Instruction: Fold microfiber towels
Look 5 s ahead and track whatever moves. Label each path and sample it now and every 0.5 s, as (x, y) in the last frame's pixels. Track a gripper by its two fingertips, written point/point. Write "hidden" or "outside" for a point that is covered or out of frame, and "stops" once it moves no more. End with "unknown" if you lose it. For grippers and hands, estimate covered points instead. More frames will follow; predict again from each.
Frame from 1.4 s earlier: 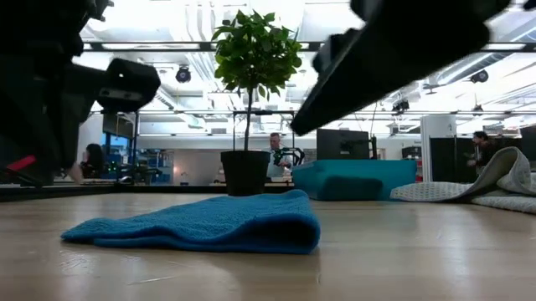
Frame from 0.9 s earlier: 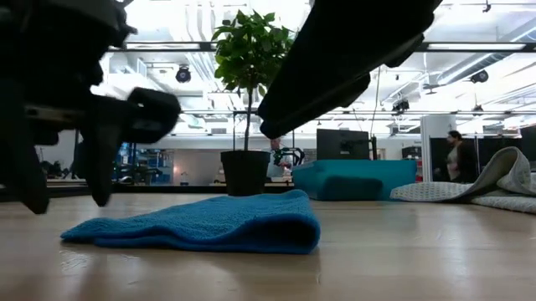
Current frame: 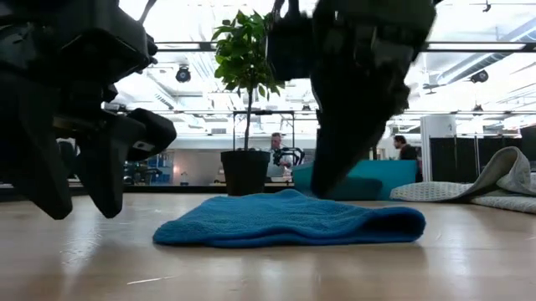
blue microfiber towel: (289, 220) (294, 220) (299, 219) (300, 218) (321, 209) (358, 201) (360, 207) (358, 211) (348, 196) (324, 174) (316, 185)
robot's left gripper: (114, 211)/(76, 211) (188, 165)/(159, 165) (255, 235)/(239, 240) outside (242, 84)/(242, 84) (263, 71)/(263, 71) (274, 124)/(286, 75) (342, 183)/(386, 106) (331, 222)/(336, 217) (271, 107)/(271, 106) (255, 147)/(255, 147)
robot's right gripper: (316, 196)/(318, 198) (389, 210)/(367, 207) (452, 266)/(391, 243) (434, 276)/(418, 270) (477, 117)/(477, 118) (406, 93)/(405, 93) (405, 128)/(404, 128) (392, 133)/(392, 133) (405, 143)/(405, 143) (395, 118)/(395, 118) (345, 148)/(345, 148)

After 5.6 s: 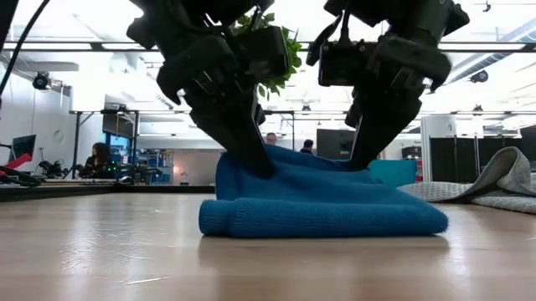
blue microfiber towel: (318, 201) (328, 212) (328, 212) (328, 212) (328, 156) (325, 120) (333, 133) (320, 155) hidden hidden hidden
robot's left gripper: (265, 173)/(265, 173) (266, 168)/(266, 166) (216, 198)/(210, 193) (194, 210)/(189, 202) (186, 214)/(176, 205) (181, 217)/(167, 212) (176, 213)/(166, 209) (188, 210)/(191, 206) (192, 209)/(199, 205) stops
robot's right gripper: (352, 172)/(352, 172) (338, 131)/(337, 136) (385, 125)/(352, 141) (390, 257)/(365, 239) (369, 124)/(369, 124) (341, 70)/(341, 70) (343, 106)/(343, 106) (327, 129)/(327, 129) (330, 146)/(330, 146) (345, 168)/(345, 168) (359, 176)/(359, 176)

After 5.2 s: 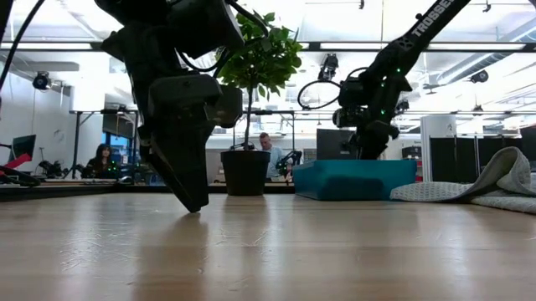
grey waffle-weave towel: (494, 186) (494, 186) (494, 186) (494, 186) (494, 186) (494, 186) (494, 186) (494, 186) (501, 184) (510, 179) (511, 161)
robot's left gripper: (191, 210)/(198, 205) (192, 210)/(198, 205) (193, 209)/(200, 204) (199, 207)/(207, 203) (244, 186)/(252, 181) (254, 180)/(261, 173) (253, 181)/(260, 174) (246, 186)/(250, 175) (226, 203)/(226, 193) (346, 33)/(344, 1) outside
robot's right gripper: (360, 173)/(359, 173) (336, 151)/(336, 152) (321, 172)/(322, 173) (366, 132)/(367, 134) (430, 126)/(433, 131) (512, 68)/(513, 77) outside outside outside outside outside

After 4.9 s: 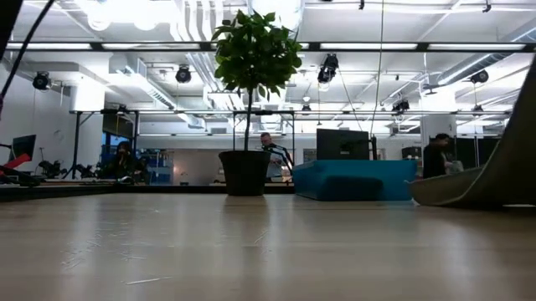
grey waffle-weave towel: (511, 166) (504, 146) (486, 128) (467, 112) (450, 110) (397, 109) (289, 102) (251, 104) (268, 134) (265, 155) (256, 175)
robot's left gripper: outside outside (474, 38)/(490, 19) (429, 113)/(442, 104) (373, 199)/(373, 199) (254, 79)/(254, 79) (164, 15)/(164, 15) outside outside outside (97, 43)/(97, 43)

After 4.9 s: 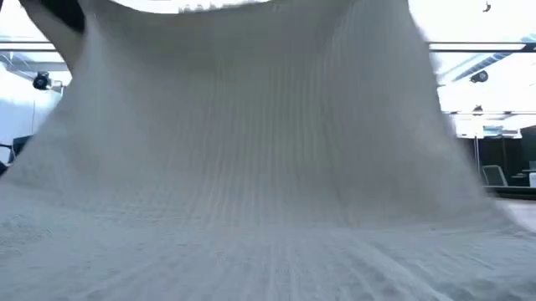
grey waffle-weave towel: (255, 171) (258, 189) (261, 207) (264, 224) (264, 227) (264, 227) (264, 227) (264, 227) (264, 214) (266, 182) (268, 149)
robot's left gripper: (87, 24)/(87, 24) (116, 120)/(116, 120) (143, 160)/(143, 160) (153, 183)/(153, 184) (174, 113)/(164, 101) outside outside outside outside outside outside
robot's right gripper: outside (363, 105)/(363, 105) (378, 154)/(379, 154) (389, 158)/(393, 159) (354, 58)/(364, 76) outside/(455, 33) outside/(493, 0) outside/(513, 18) outside outside outside

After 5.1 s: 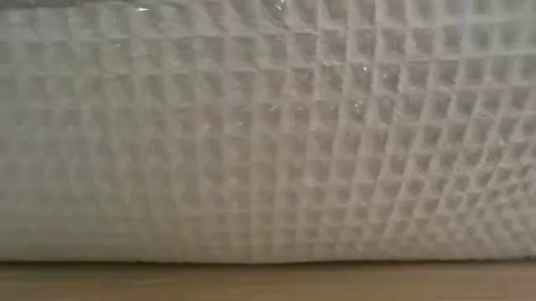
grey waffle-weave towel: (268, 142) (276, 180) (268, 192) (255, 201) (244, 206) (239, 208) (239, 209) (235, 212) (229, 216) (204, 226) (191, 230)
robot's left gripper: outside outside (23, 151)/(23, 151) (62, 162)/(62, 162) (86, 163)/(86, 163) (91, 165)/(91, 165) (88, 175)/(88, 175) (96, 166)/(86, 170) (44, 232)/(43, 232) outside (67, 141)/(67, 141)
robot's right gripper: outside (498, 98)/(498, 98) (436, 141)/(436, 142) (405, 167)/(405, 167) (389, 182)/(389, 182) (392, 200)/(392, 199) (390, 200)/(390, 199) (351, 125)/(359, 132) (336, 198)/(336, 198) (304, 209)/(304, 209) (261, 107)/(261, 107)

